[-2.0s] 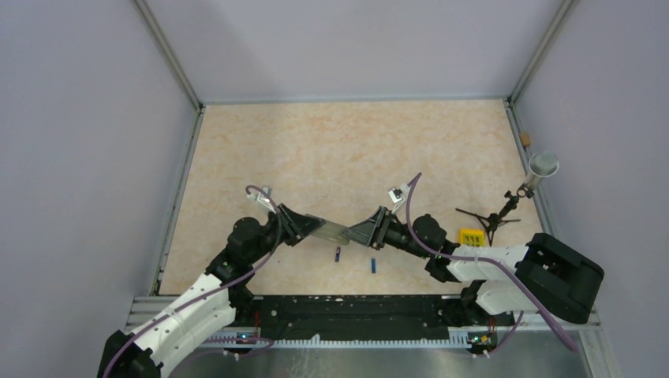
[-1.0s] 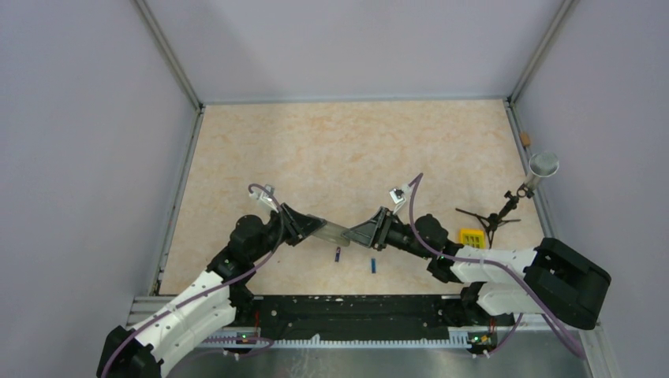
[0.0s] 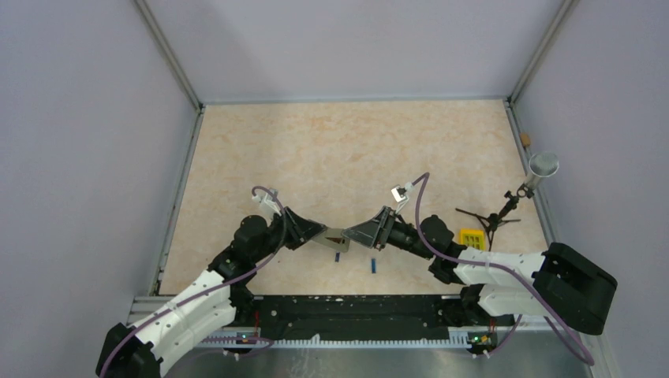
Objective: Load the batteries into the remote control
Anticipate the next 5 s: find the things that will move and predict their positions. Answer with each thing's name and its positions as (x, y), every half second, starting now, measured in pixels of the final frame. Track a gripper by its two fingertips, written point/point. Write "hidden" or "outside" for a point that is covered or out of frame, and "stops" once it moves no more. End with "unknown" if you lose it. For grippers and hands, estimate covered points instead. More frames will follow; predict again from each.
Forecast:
grey remote control: (327, 238) (328, 238) (329, 237) (333, 233) (340, 227) (347, 220) (349, 217) (347, 217) (343, 232) (333, 244) (323, 251)
grey battery cover: (338, 233) (339, 232) (340, 231) (349, 229) (362, 226) (376, 224) stops
robot's left gripper: (323, 228)/(325, 226) (323, 228)/(325, 226) (325, 229)/(328, 227) (331, 222)/(334, 220) (342, 210)/(345, 208) (347, 208)/(350, 206) (345, 207)/(348, 205) (343, 207)/(346, 205) (341, 222)/(343, 220) (327, 234)/(329, 233) (319, 242)/(322, 241)
robot's right gripper: (342, 231)/(345, 231) (342, 231)/(345, 231) (345, 231)/(348, 231) (351, 224)/(355, 225) (362, 220)/(366, 223) (370, 216)/(376, 219) (379, 223)/(389, 227) (377, 220)/(387, 222) (369, 230)/(380, 228) (372, 254)/(384, 250) (366, 264)/(378, 260)

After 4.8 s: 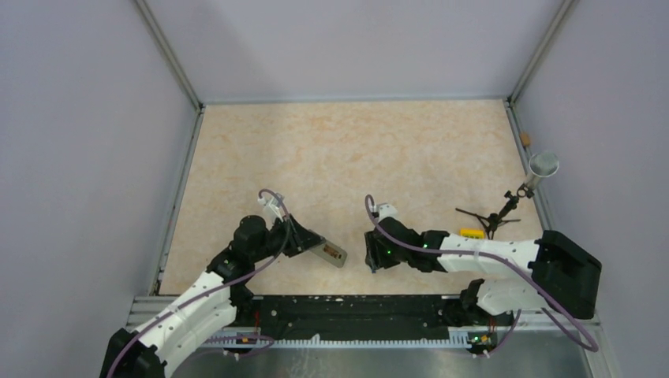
grey remote control: (325, 250) (320, 253) (319, 253) (318, 253) (317, 254) (317, 254) (314, 249) (301, 242) (295, 241) stops
blue battery: (373, 265) hidden hidden hidden hidden hidden (378, 232) hidden hidden hidden hidden
robot's left gripper: (321, 239)/(324, 238) (317, 244)/(319, 243) (316, 244)/(318, 243) (314, 244)/(317, 243) (314, 245)/(317, 244) (314, 245)/(317, 243) (310, 240)/(314, 238) (297, 231)/(300, 230) (293, 234)/(296, 233) stops
robot's right gripper: (367, 261)/(379, 257) (366, 264)/(374, 261) (370, 260)/(371, 260) (375, 245)/(376, 245) (376, 229)/(377, 229) (373, 229)/(380, 227) (366, 224)/(374, 222) (343, 239)/(351, 236) (332, 251)/(341, 247) (332, 253)/(340, 250) (338, 251)/(340, 250)

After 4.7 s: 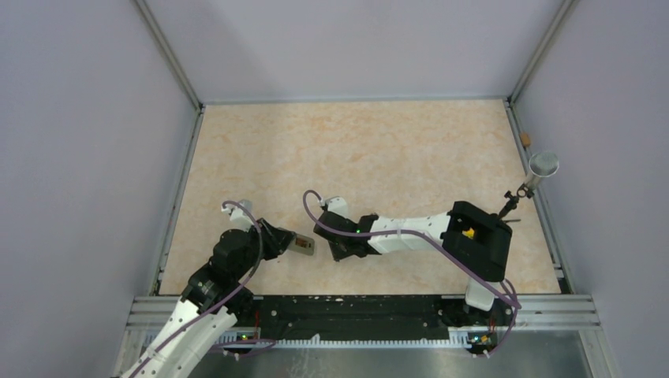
grey remote control: (292, 240) (299, 241) (305, 243) (316, 243) (327, 242) (341, 245) (350, 250) (349, 254) stops
purple battery: (338, 254) hidden hidden hidden (367, 228) stops
robot's left gripper: (289, 234)/(293, 233) (291, 233)/(294, 232) (299, 234)/(303, 233) (313, 235)/(316, 233) (323, 234)/(326, 232) (340, 236)/(342, 234) (343, 245)/(351, 239) (337, 251)/(347, 246) (316, 254)/(328, 249) (310, 248)/(324, 245) (309, 245)/(324, 243)
robot's right gripper: (335, 252)/(340, 250) (341, 248)/(342, 248) (360, 230)/(361, 230) (364, 226)/(367, 225) (360, 220)/(370, 218) (367, 224)/(377, 221) (371, 226)/(381, 224) (372, 229)/(382, 226) (372, 231)/(383, 228) (377, 238)/(385, 234) (377, 234)/(383, 232)

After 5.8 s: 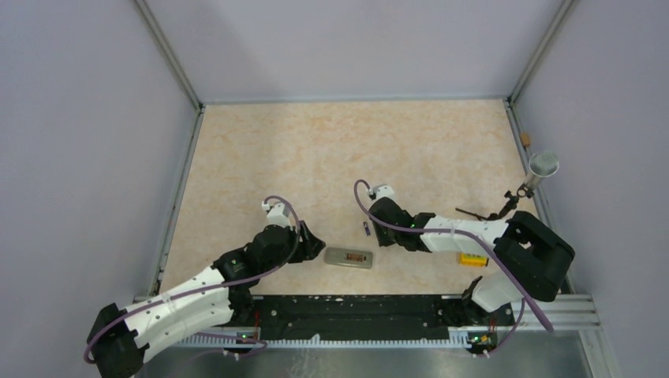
blue battery: hidden hidden hidden (377, 237) (366, 243) hidden (358, 255) stops
robot's right gripper: (378, 236)/(383, 234) (378, 236)/(382, 234) (380, 238)/(381, 238) (381, 240)/(381, 240) (371, 248)/(371, 247) (361, 242)/(361, 242) (366, 253)/(366, 252) (362, 255)/(362, 255) (361, 259)/(361, 259) stops

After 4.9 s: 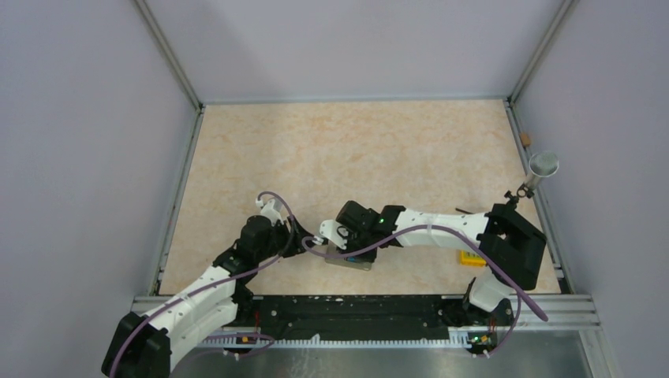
robot's left gripper: (307, 242)/(318, 239) (307, 242)/(318, 238) (307, 241)/(318, 238) (307, 242)/(318, 238) (307, 241)/(319, 238) (310, 248)/(321, 245) (316, 250)/(326, 248) (325, 251)/(333, 249) (329, 253)/(336, 251) stops

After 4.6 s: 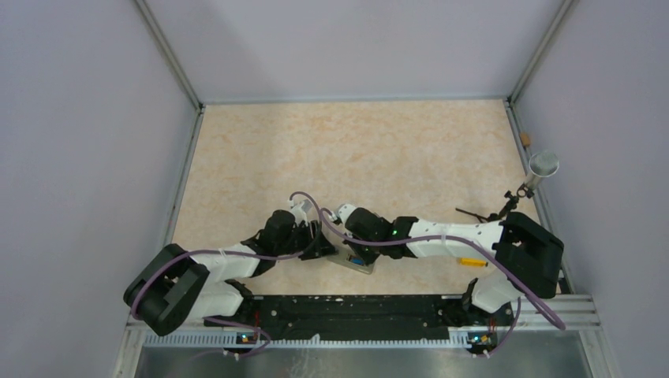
grey remote control: (351, 259) (355, 261) (358, 262) (361, 265) stops
robot's left gripper: (330, 252)/(338, 251) (332, 252)/(338, 250) (335, 255)/(340, 254) (341, 263)/(346, 263) stops
robot's right gripper: (358, 257)/(358, 256) (357, 253)/(357, 252) (363, 247)/(367, 244) (370, 253)/(376, 249) (377, 260)/(383, 257) (376, 263)/(382, 260) (376, 265)/(379, 263) (375, 265)/(377, 265) (375, 267)/(377, 266) (376, 265)/(376, 264) (364, 266)/(365, 266)

